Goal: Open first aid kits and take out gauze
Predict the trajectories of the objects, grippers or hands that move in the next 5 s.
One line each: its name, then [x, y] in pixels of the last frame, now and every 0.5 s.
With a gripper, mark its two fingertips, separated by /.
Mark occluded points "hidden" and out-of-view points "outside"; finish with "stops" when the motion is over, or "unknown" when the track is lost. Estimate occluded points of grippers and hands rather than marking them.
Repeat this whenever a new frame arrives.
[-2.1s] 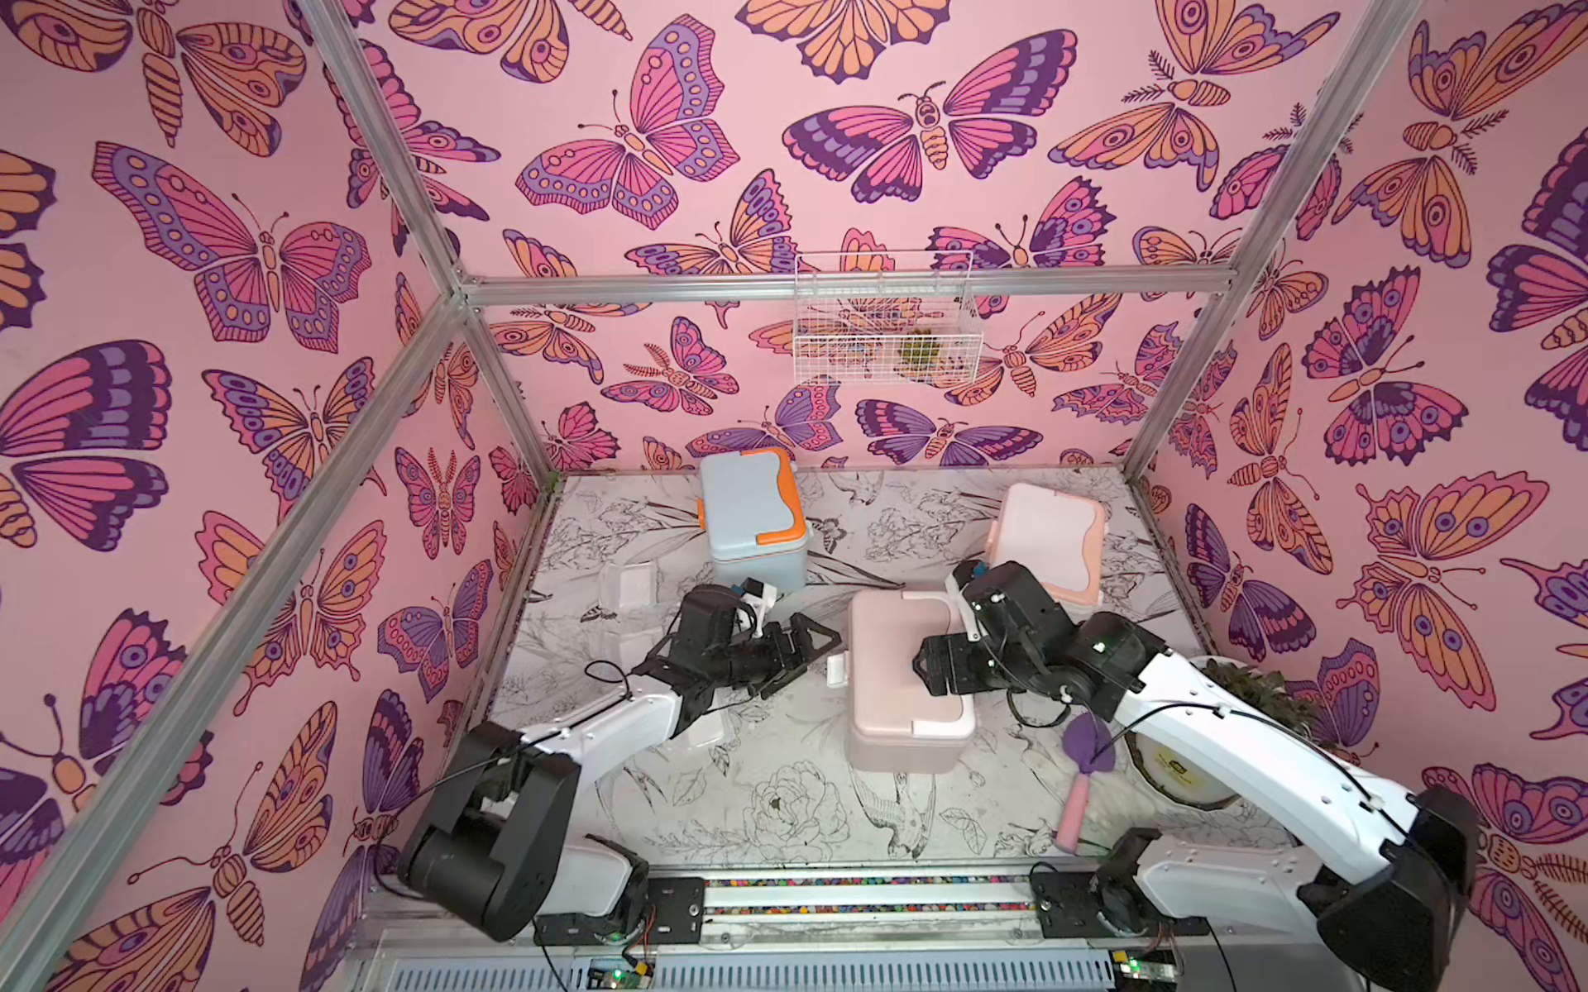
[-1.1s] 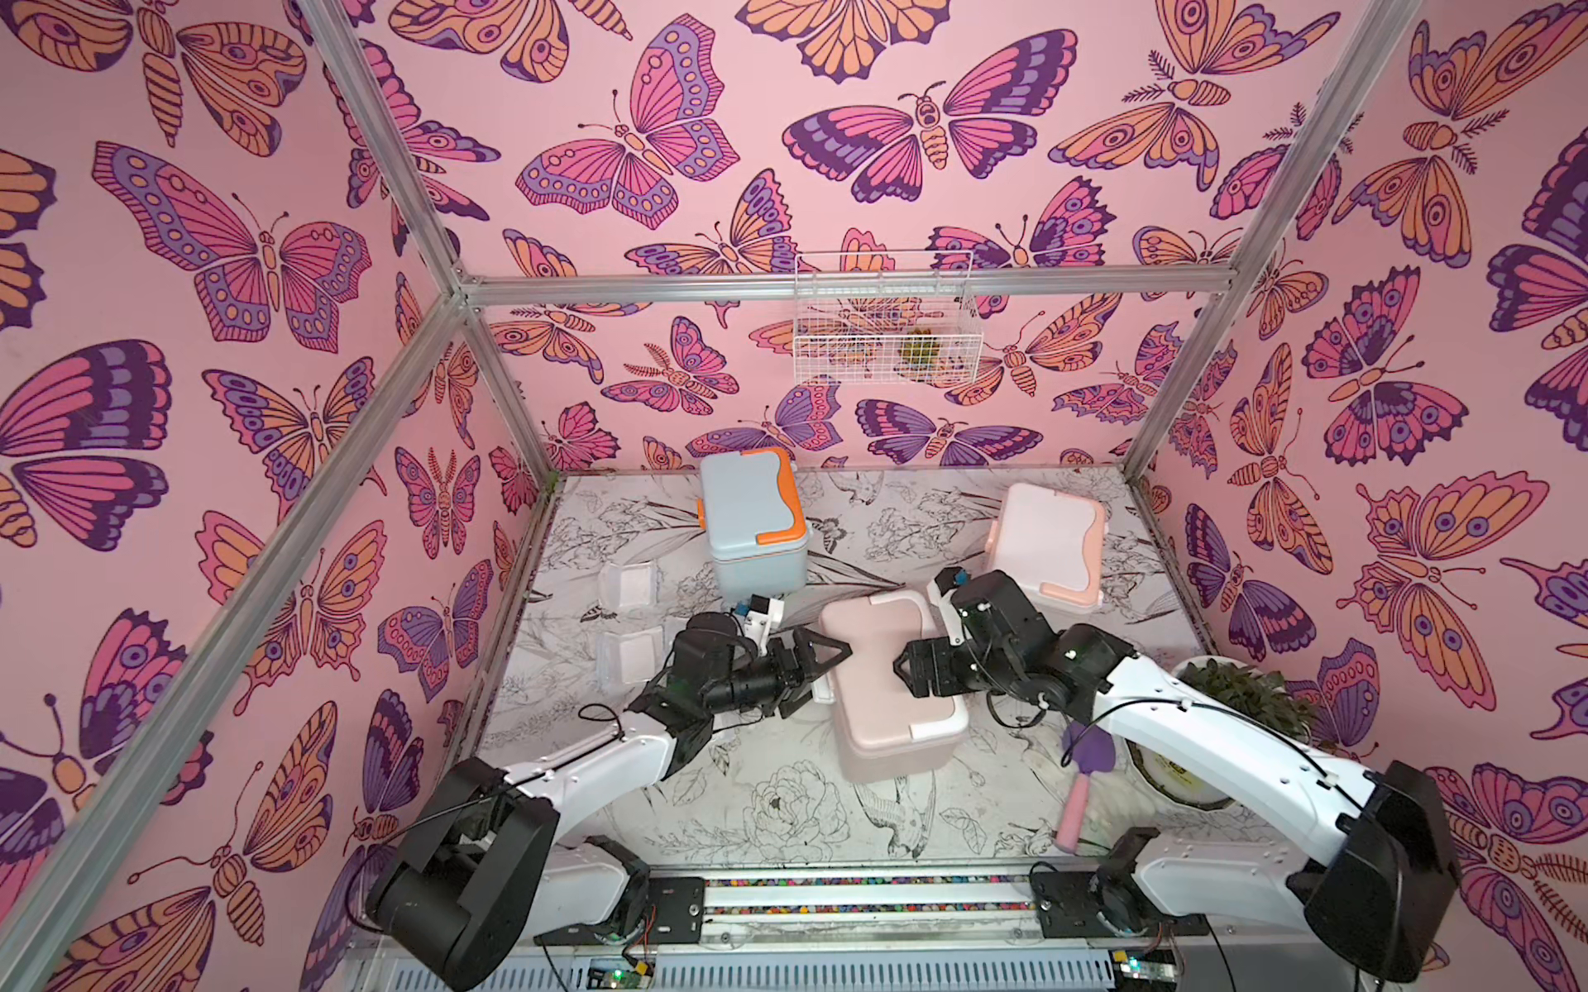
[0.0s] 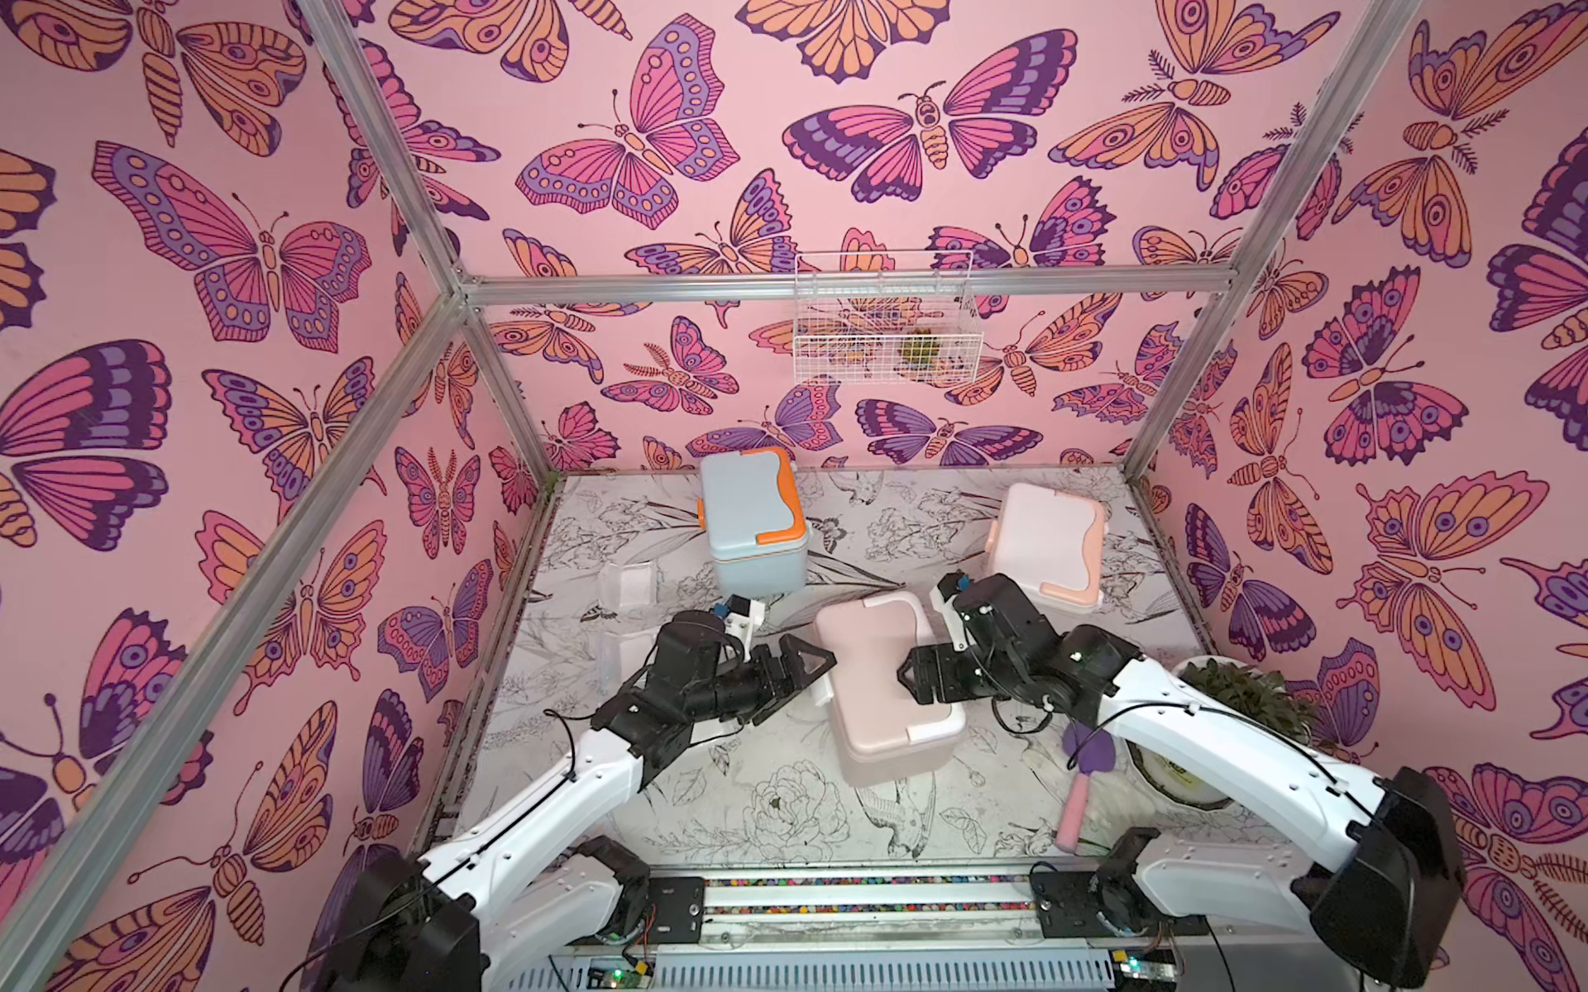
pink first aid kit: [891, 687] [891, 687] [891, 687] [890, 687] [889, 686] [897, 679] [894, 621] [907, 575] [926, 565] [944, 568] [962, 572]
white first aid kit with peach handle: [1042, 560] [1042, 560] [1042, 560] [1042, 560] [1042, 560] [1042, 560] [1042, 560] [1043, 560] [1050, 560] [1062, 559] [1074, 558]
robot's left gripper: [800, 686]/[834, 659] [814, 688]/[856, 668] [816, 691]/[862, 670] [825, 688]/[869, 666] [794, 681]/[840, 663] [826, 702]/[880, 692] [834, 606]/[883, 590] [864, 545]/[910, 529] [894, 545]/[941, 531] [924, 557]/[972, 545] [834, 544]/[884, 525]
robot's right gripper: [899, 674]/[950, 669] [894, 683]/[934, 671] [883, 671]/[916, 661] [876, 666]/[913, 655] [906, 686]/[965, 667] [925, 761]/[979, 745] [904, 679]/[953, 675] [906, 629]/[946, 635] [926, 633]/[968, 644] [950, 629]/[994, 644] [922, 627]/[966, 640]

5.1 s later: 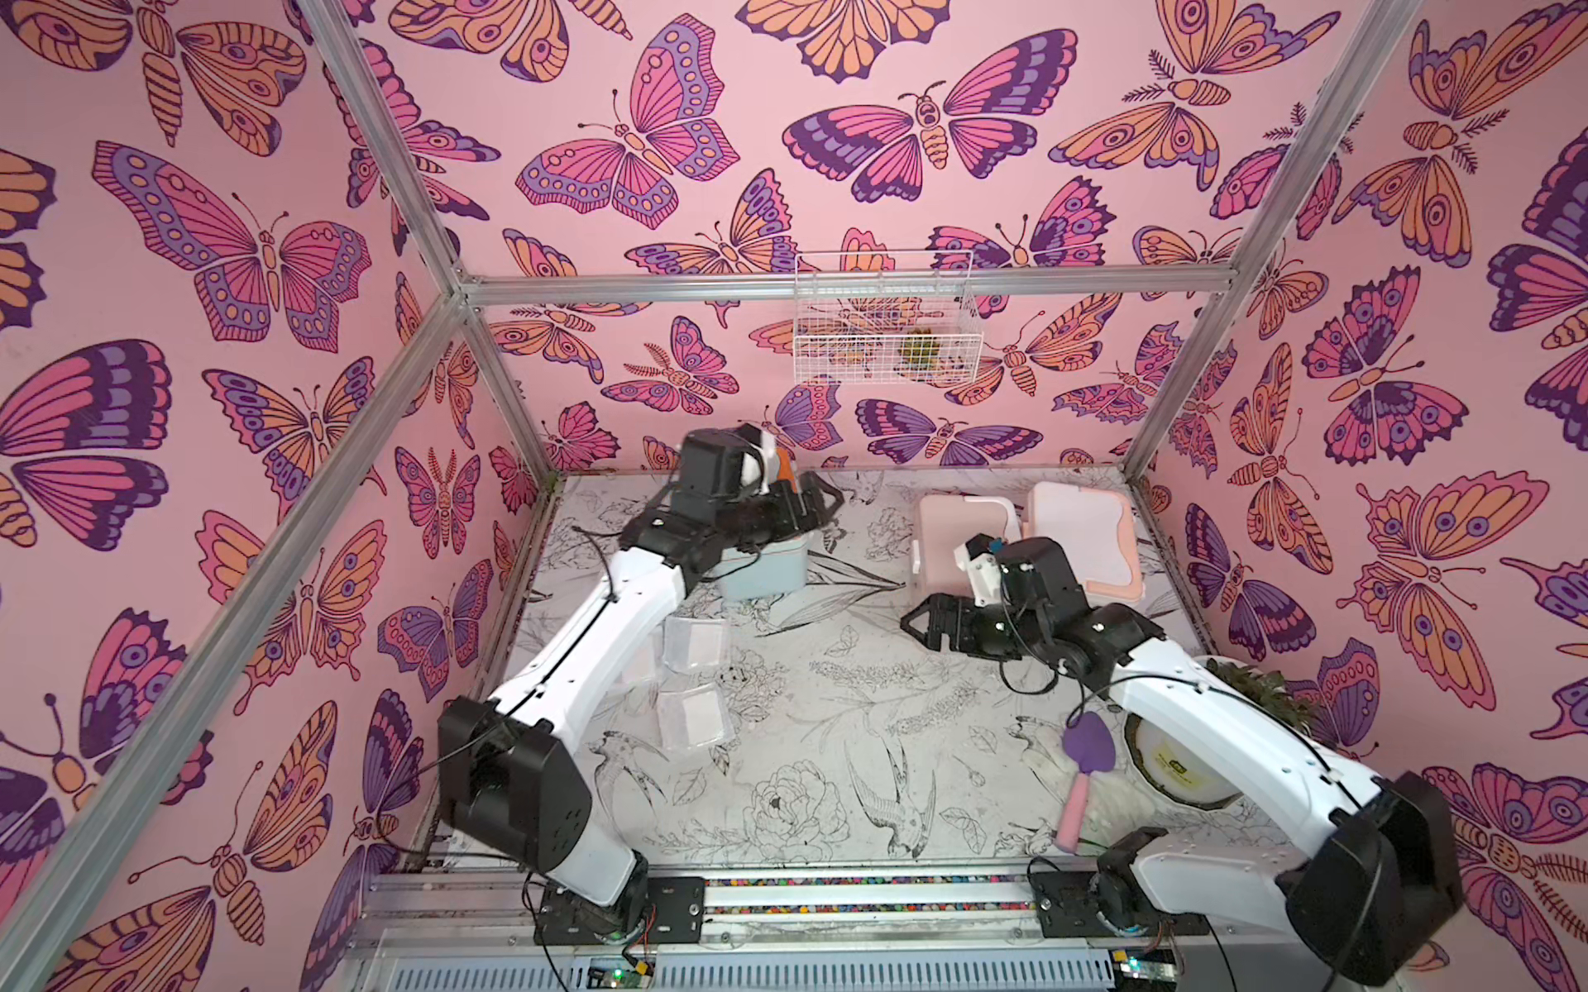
pink first aid kit: [965, 573] [966, 573] [967, 573] [968, 573] [968, 573] [976, 575] [997, 583] stops
blue and orange first aid kit: [754, 521] [756, 521] [758, 521] [780, 540] [834, 604] [880, 672] [906, 689] [901, 689] [880, 687] stops
robot's left gripper: [794, 521]/[844, 500] [676, 536]/[716, 498] [688, 521]/[720, 485] [737, 545]/[773, 513] [782, 612]/[832, 591] [827, 688]/[885, 677] [835, 702]/[892, 698] [797, 684]/[854, 681] [798, 690]/[840, 675] [791, 675]/[811, 663] [796, 681]/[812, 670]
robot's right gripper: [904, 620]/[949, 631] [824, 538]/[867, 547] [781, 513]/[817, 525] [793, 529]/[827, 542] [834, 597]/[876, 604] [882, 683]/[934, 683] [912, 707]/[972, 700] [933, 692]/[994, 689] [884, 672]/[929, 669] [892, 660]/[931, 652] [870, 678]/[908, 664]

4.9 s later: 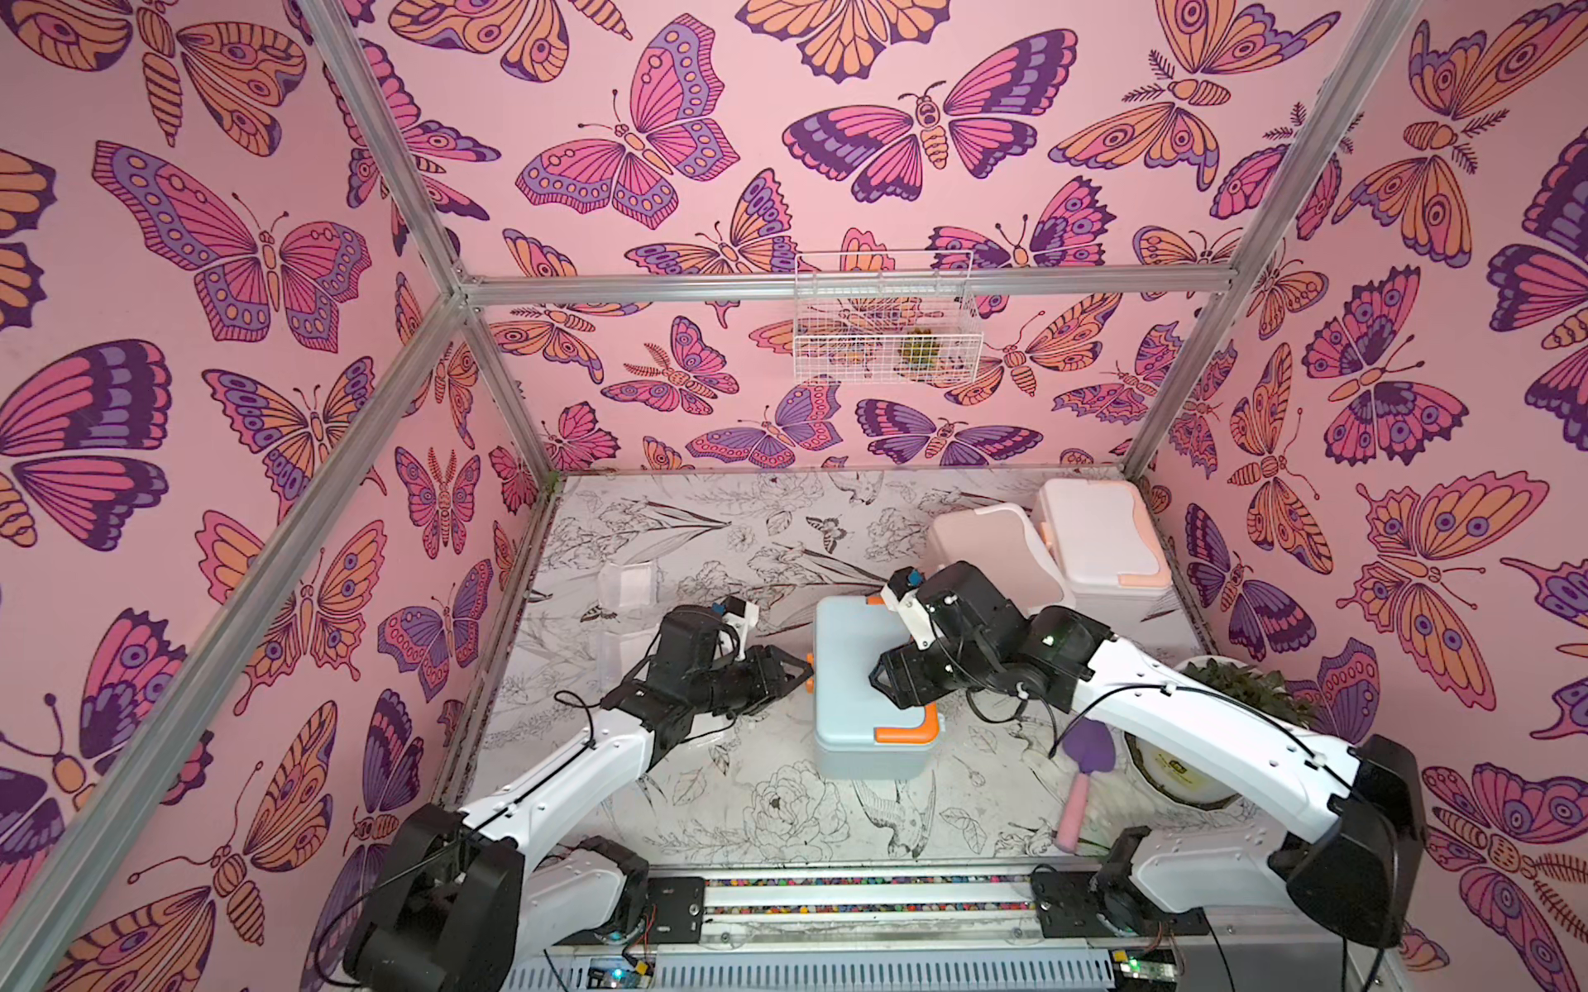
robot's left gripper: [795, 681]/[811, 671] [792, 680]/[810, 671] [771, 698]/[794, 688] [795, 672]/[819, 650] [816, 660]/[824, 634] [813, 660]/[816, 635] [796, 677]/[796, 648] [785, 671]/[782, 648] [767, 709]/[780, 681] [786, 710]/[803, 683] [817, 680]/[831, 657]
robot's right gripper: [869, 677]/[907, 663] [873, 675]/[912, 661] [875, 672]/[915, 658] [869, 670]/[908, 656] [863, 676]/[902, 660] [864, 666]/[904, 650] [846, 653]/[886, 638] [834, 649]/[874, 633] [841, 673]/[875, 656] [845, 685]/[873, 671] [855, 688]/[897, 670]

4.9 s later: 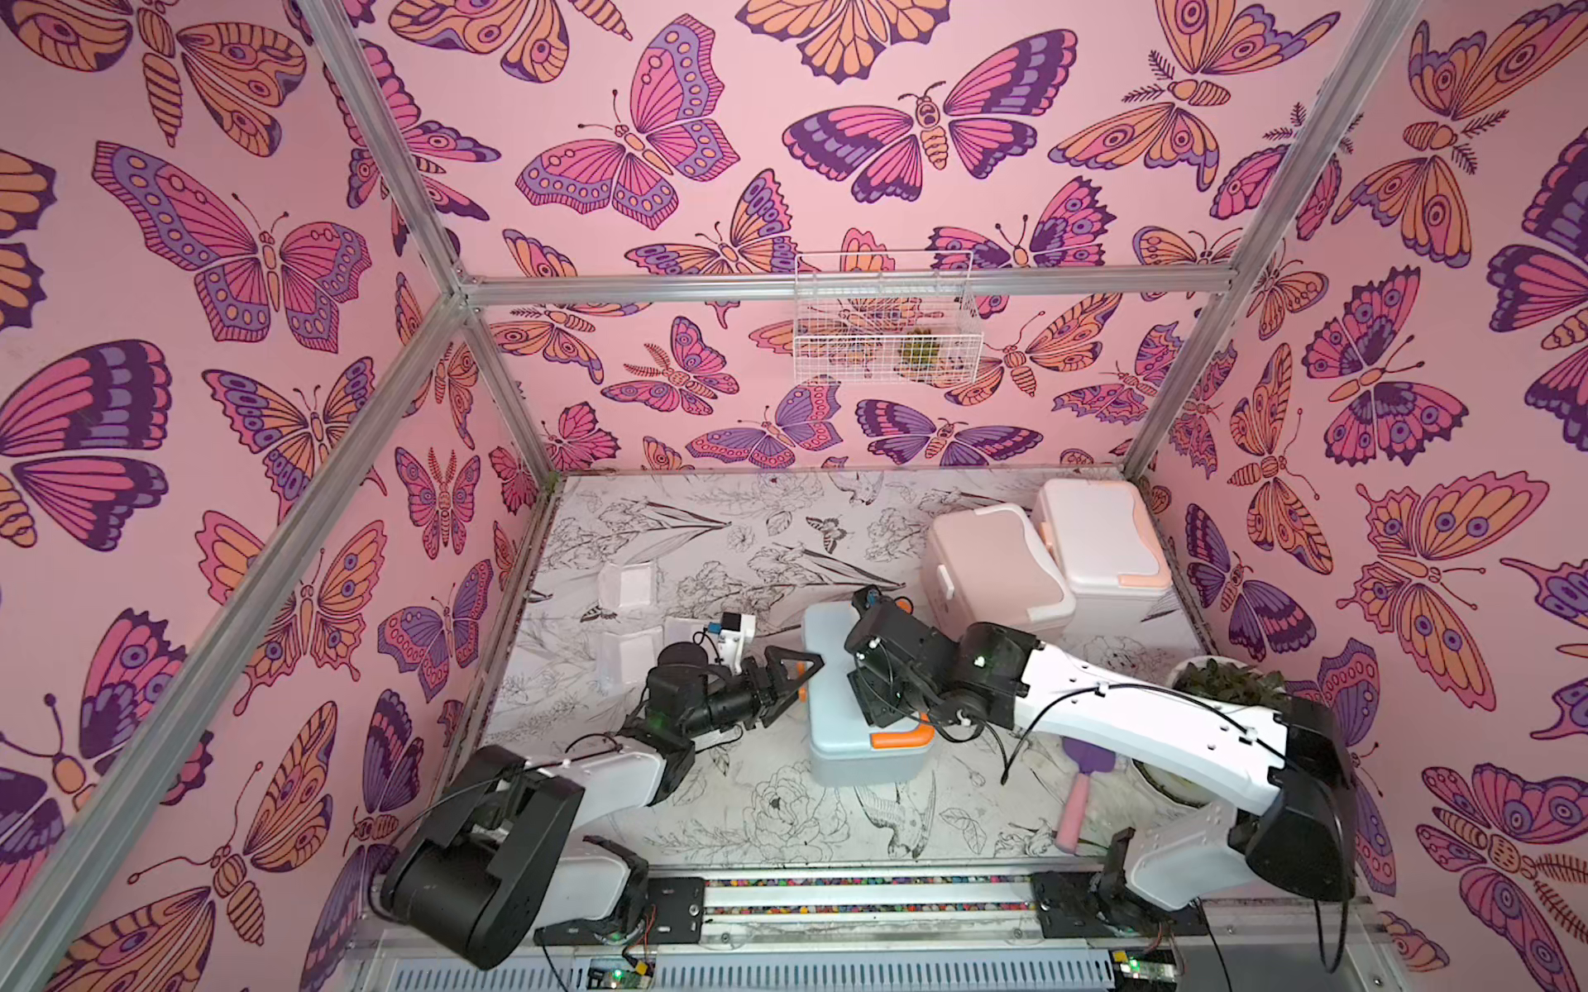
blue and orange first aid kit: [868, 692] [885, 698] [912, 705] [932, 709] [935, 709] [934, 709] [931, 709] stops
robot's left gripper: [806, 686]/[823, 662] [832, 673]/[841, 653] [848, 704]/[858, 686] [869, 733]/[881, 718] [864, 712]/[875, 696] [868, 705]/[878, 687] [851, 707]/[857, 685] [833, 707]/[841, 687] [800, 692]/[845, 686] [808, 704]/[869, 713] [814, 700]/[874, 706]
robot's right gripper: [854, 689]/[895, 671] [851, 693]/[891, 676] [860, 695]/[907, 677] [881, 697]/[926, 684] [901, 691]/[920, 686] [892, 689]/[909, 685] [878, 683]/[895, 680] [883, 692]/[920, 684] [943, 708]/[993, 700] stops

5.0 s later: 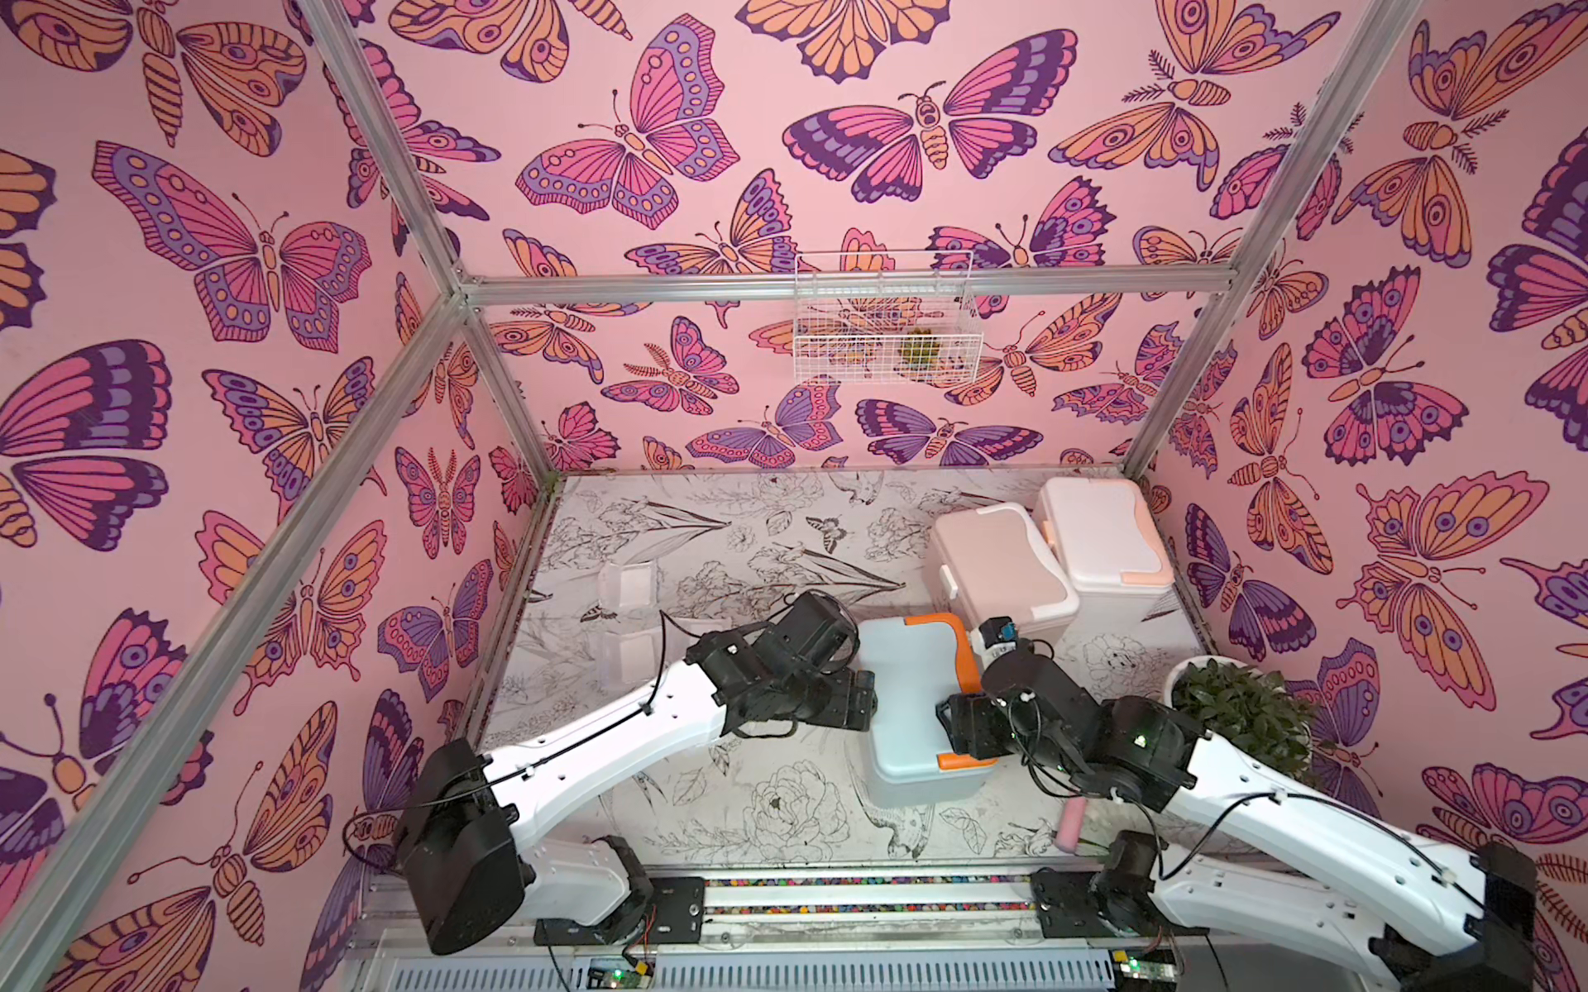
blue and orange first aid kit: [921, 709] [919, 709] [892, 707] [856, 704] [856, 702] [856, 702] [856, 702] [857, 701] [863, 699] [868, 697] [876, 694]
robot's left gripper: [814, 700]/[874, 706] [783, 711]/[840, 712] [777, 712]/[831, 710] [777, 706]/[826, 692] [794, 698]/[834, 673] [783, 702]/[825, 675] [787, 701]/[829, 673] [790, 698]/[832, 670] [797, 693]/[837, 664] [805, 686]/[842, 656] [815, 676]/[849, 645]
robot's right gripper: [937, 711]/[984, 707] [937, 712]/[984, 708] [903, 696]/[946, 696] [887, 694]/[931, 696] [915, 705]/[963, 703] [913, 705]/[961, 703] [906, 699]/[954, 697] [898, 699]/[944, 697] [877, 701]/[921, 697] [867, 702]/[921, 698] [877, 699]/[934, 696]

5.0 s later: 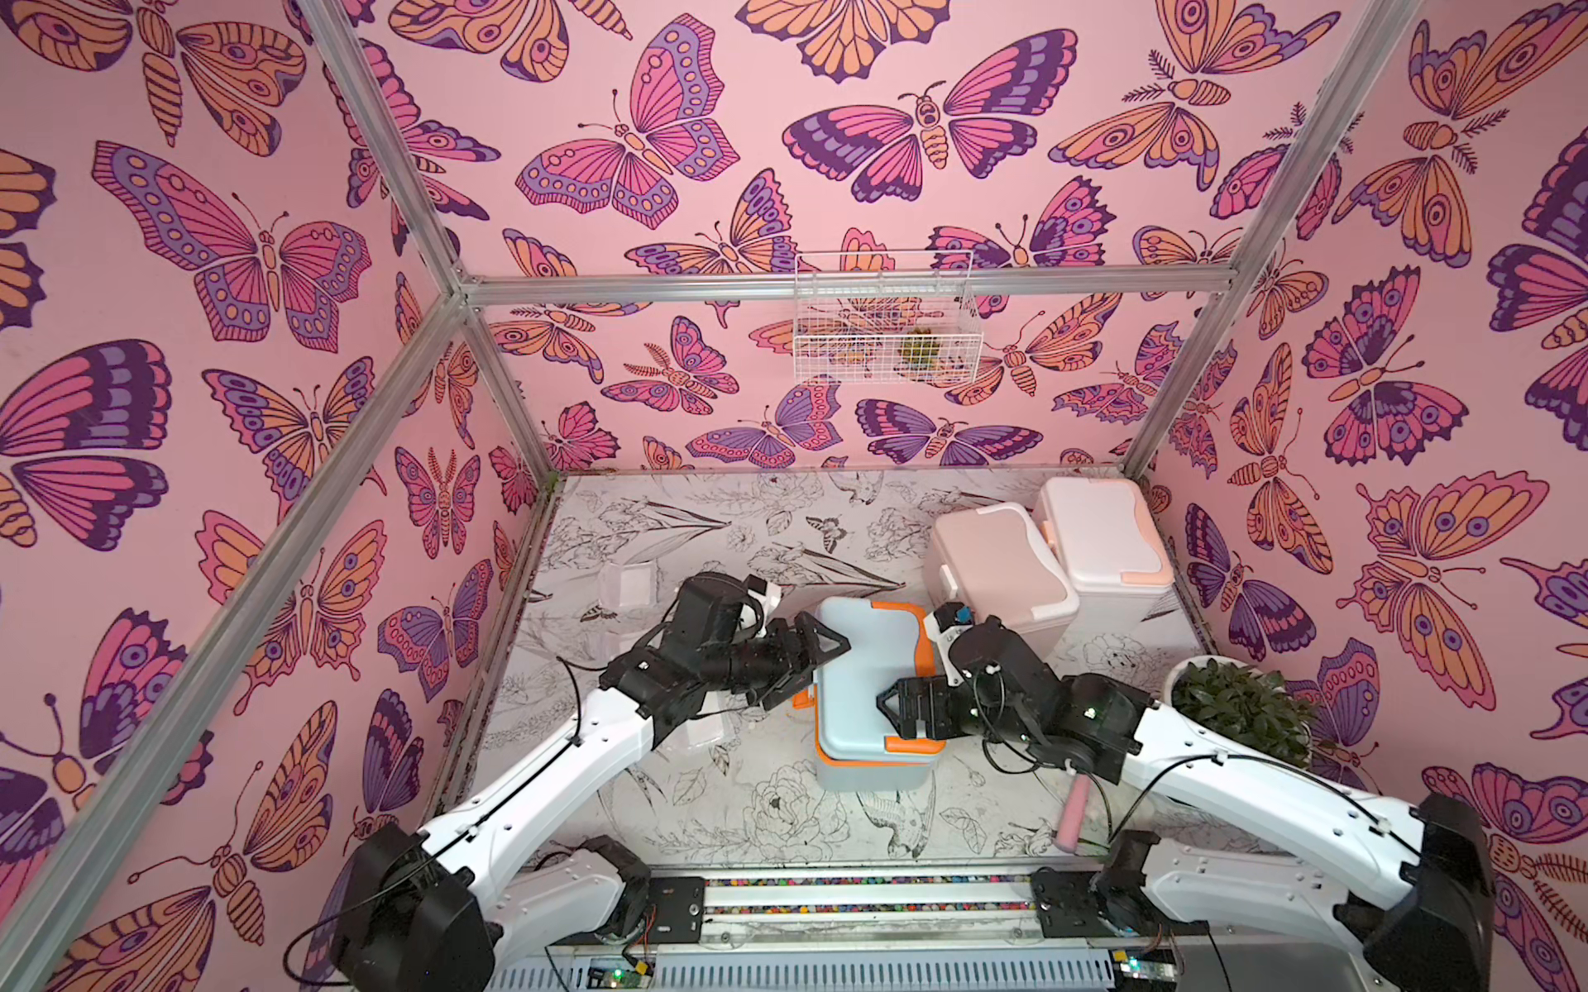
blue and orange first aid kit: [876, 694] [882, 688] [888, 684] [897, 684] [907, 682] stops
white gauze packet: hidden hidden hidden [896, 652] [896, 652] [896, 652] [896, 652] [896, 652] [876, 612] [750, 579] [702, 578]
robot's left gripper: [815, 676]/[849, 645] [836, 654]/[868, 623] [903, 629]/[941, 604] [986, 622]/[1037, 606] [911, 609]/[972, 603] [851, 633]/[883, 637] [864, 630]/[890, 635] [873, 638]/[875, 638] [852, 589]/[854, 589] [708, 559]/[710, 559] [683, 559]/[684, 558]
robot's right gripper: [877, 699]/[934, 696] [901, 691]/[960, 685] [945, 675]/[1001, 669] [954, 674]/[1007, 669] [961, 668]/[999, 670] [967, 669]/[1007, 673] stops

